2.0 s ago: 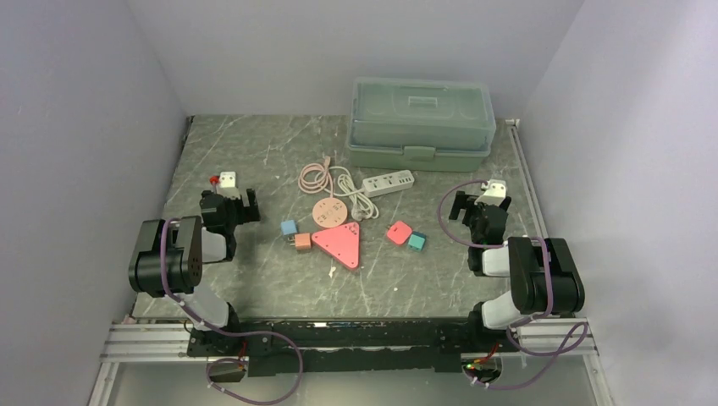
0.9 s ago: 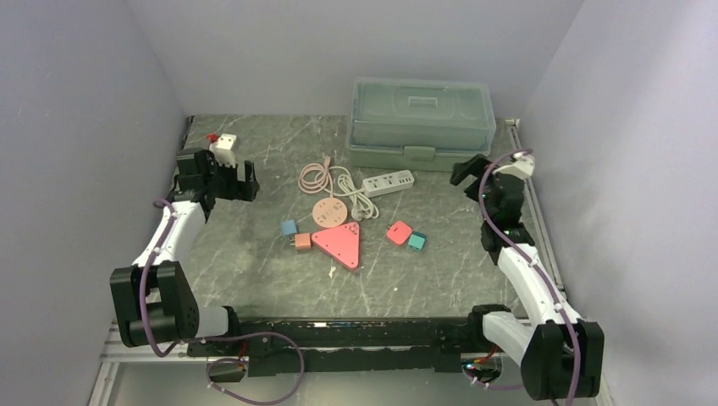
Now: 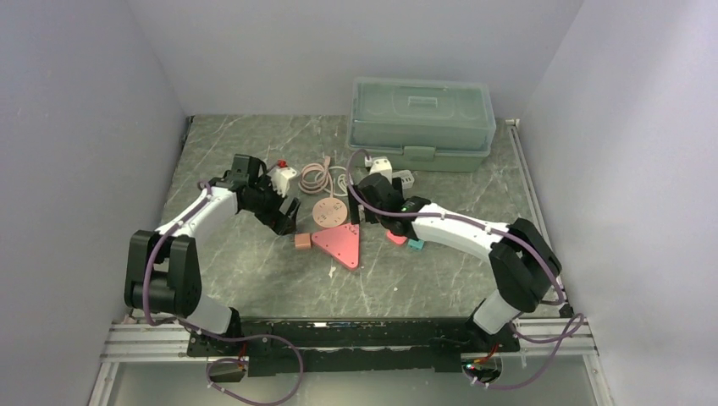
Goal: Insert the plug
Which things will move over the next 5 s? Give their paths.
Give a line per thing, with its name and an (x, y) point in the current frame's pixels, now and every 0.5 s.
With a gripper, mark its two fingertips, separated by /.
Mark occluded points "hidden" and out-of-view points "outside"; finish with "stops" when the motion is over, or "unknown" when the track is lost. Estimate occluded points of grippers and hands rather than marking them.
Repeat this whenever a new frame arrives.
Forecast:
blue cube plug: (288, 228) hidden hidden hidden (267, 231) stops
orange cube plug: (302, 241) hidden hidden hidden (297, 229) (298, 229) hidden hidden (273, 209) stops
robot's left gripper: (278, 214)/(296, 230) (288, 224)/(302, 244) (297, 226)/(308, 248) (286, 225)/(294, 239) (271, 210)/(284, 227) (283, 215)/(300, 234) (285, 211)/(300, 226) (266, 195)/(284, 209) (308, 189)/(328, 205) (321, 192)/(341, 206) (328, 194)/(346, 206)
robot's right gripper: (355, 211)/(385, 206) (341, 234)/(366, 227) (350, 232)/(364, 229) (375, 245)/(391, 242) (347, 229)/(373, 223) (327, 237)/(351, 228) (346, 253)/(368, 245) (355, 254)/(382, 245) (356, 249)/(383, 243) (367, 256)/(395, 252) (370, 259)/(398, 256)

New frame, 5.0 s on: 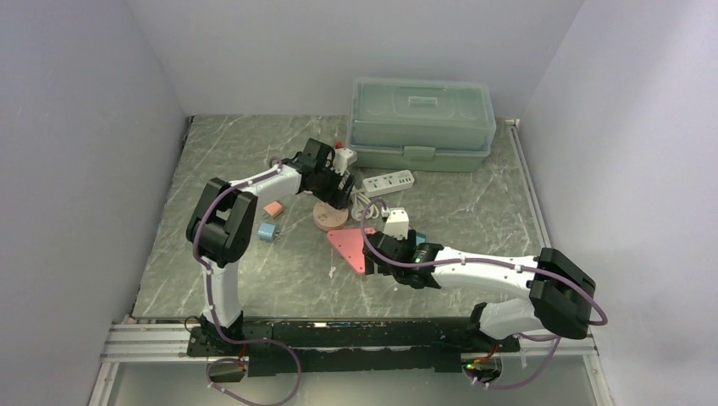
round peach power socket: (331, 214) (327, 219) (326, 219) (323, 215) (319, 213) (316, 212) (316, 212) (312, 226) (301, 251) (293, 273) (292, 278)
robot's left gripper: (328, 195)/(346, 206) (313, 212)/(328, 219) (293, 185)/(315, 193) (299, 179)/(318, 191) (291, 188)/(296, 191) (288, 189)/(290, 191) (289, 180)/(292, 182) (278, 190)/(280, 192) (264, 224)/(266, 225) (254, 249)/(256, 251) (245, 243)/(263, 255)
robot's right gripper: (370, 259)/(398, 256) (371, 258)/(398, 255) (370, 206)/(398, 205) (360, 208)/(387, 205) (335, 211)/(361, 206) (320, 211)/(345, 204) (324, 207)/(350, 200) (327, 205)/(353, 199) (317, 208)/(344, 201) (304, 224)/(329, 215) (304, 242)/(330, 230)

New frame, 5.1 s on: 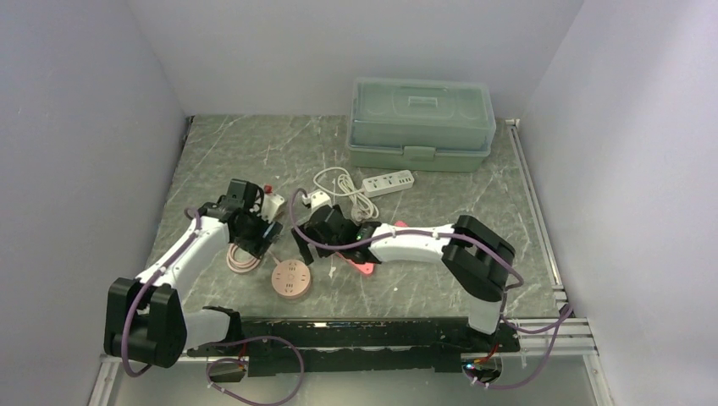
white power strip: (388, 183) (388, 183) (388, 183) (388, 183) (389, 182) (392, 182) (396, 183) (399, 187) (402, 191) (401, 190) (394, 188)
robot's left gripper: (243, 239)/(263, 253) (244, 216)/(266, 228) (249, 198)/(271, 209) stops
robot's right gripper: (301, 251)/(328, 236) (311, 233)/(338, 217) (336, 188)/(363, 181) (345, 193)/(368, 194) (345, 188)/(361, 192) (352, 193)/(362, 197) (375, 194)/(375, 194) (437, 177)/(437, 177) (397, 197)/(430, 198) (388, 196)/(418, 199) (388, 188)/(403, 190)

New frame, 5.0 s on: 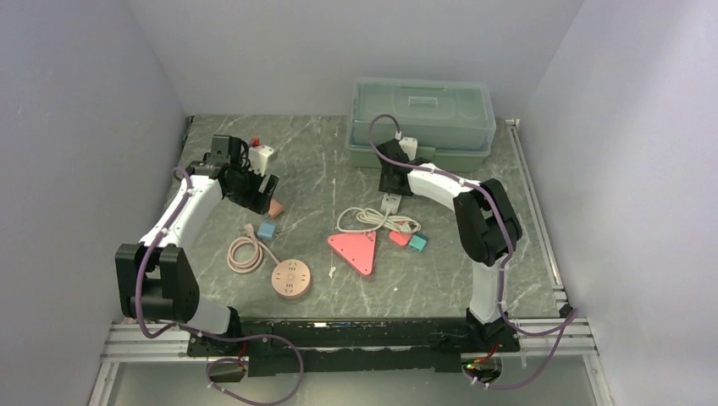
white power strip: (394, 188) (417, 161) (463, 113) hidden hidden (408, 216) hidden hidden hidden hidden hidden
pink square adapter: (402, 234) (402, 234) (403, 233) (403, 233) (403, 233) (403, 233) (403, 233) (403, 233) (403, 233) (402, 233) (390, 226)
robot's left gripper: (246, 198)/(268, 209) (245, 200)/(268, 211) (242, 197)/(266, 208) (242, 199)/(265, 210) (244, 200)/(267, 211) (244, 201)/(267, 212) (263, 204)/(285, 217) (353, 209)/(363, 235) (404, 210)/(413, 235) (422, 234)/(429, 259) (401, 213)/(408, 235)
robot's right gripper: (389, 188)/(403, 190) (378, 180)/(394, 181) (423, 111)/(443, 111) (527, 82)/(552, 87) (476, 143)/(497, 136) (415, 225)/(424, 210) (470, 178)/(487, 168) (513, 156)/(533, 151) (480, 185)/(498, 179) (484, 180)/(503, 176) (472, 182)/(490, 177)

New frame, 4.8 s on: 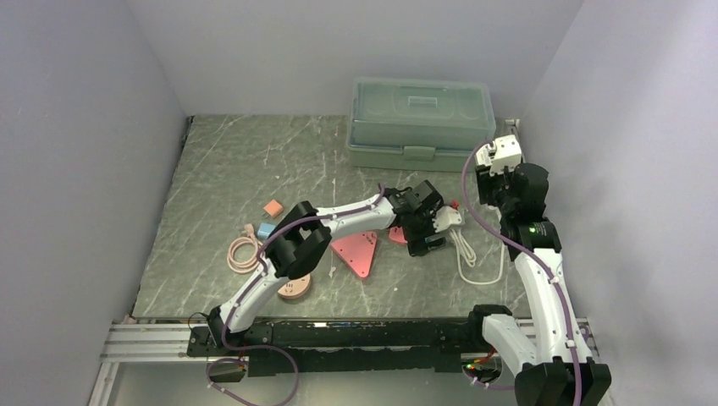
white power strip: hidden (442, 195) (430, 232) (416, 274) (411, 270) stops
pink square adapter: (401, 233) (377, 218) (365, 209) (355, 202) stops
teal cube plug: (426, 243) (419, 227) (418, 224) (418, 224) hidden hidden (418, 224) stops
robot's left gripper: (416, 230)/(422, 254) (381, 199)/(390, 221) (361, 193)/(373, 215) (340, 178)/(357, 199) (313, 175)/(333, 192) (302, 189)/(316, 210) (292, 204)/(303, 226) (292, 203)/(303, 225) (291, 202)/(301, 225) (287, 204)/(296, 229) (283, 208)/(291, 234)
robot's right gripper: (483, 180)/(502, 176) (446, 199)/(461, 189) (421, 246)/(429, 231) (418, 281)/(420, 265) (413, 285)/(417, 254) (400, 259)/(409, 227) (395, 235)/(428, 231) (447, 238)/(477, 254) (457, 241)/(477, 250) (464, 215)/(477, 220) (457, 201)/(481, 211)

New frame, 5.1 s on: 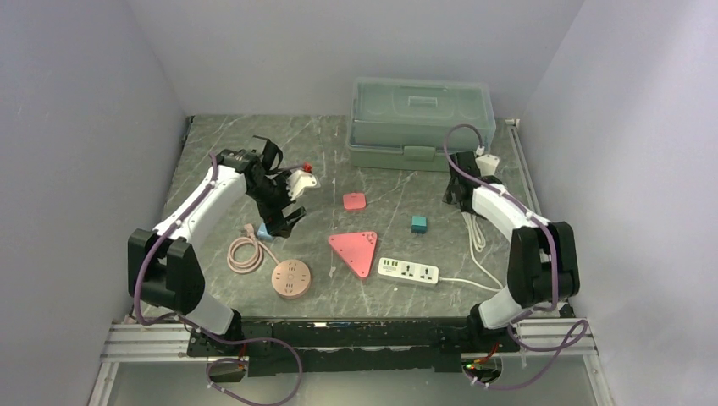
round peach power socket: (292, 278) (292, 278) (292, 278) (292, 278) (292, 278) (293, 277) (303, 263) (312, 254) stops
robot's left gripper: (281, 210)/(289, 236) (281, 209)/(289, 235) (280, 210)/(289, 236) (277, 229)/(281, 256) (280, 255)/(277, 283) (283, 262)/(279, 292) (289, 250)/(287, 278) (299, 240)/(297, 269) (298, 230)/(300, 261) (304, 216)/(310, 245) (302, 215)/(309, 244)
robot's right gripper: (458, 202)/(484, 212) (465, 219)/(473, 221) (470, 183)/(474, 184) (457, 185)/(483, 197) (409, 213)/(441, 221) (374, 243)/(406, 242) (357, 244)/(386, 239) (360, 241)/(375, 238) (365, 235)/(369, 234) (356, 230)/(381, 225) (358, 230)/(372, 228)

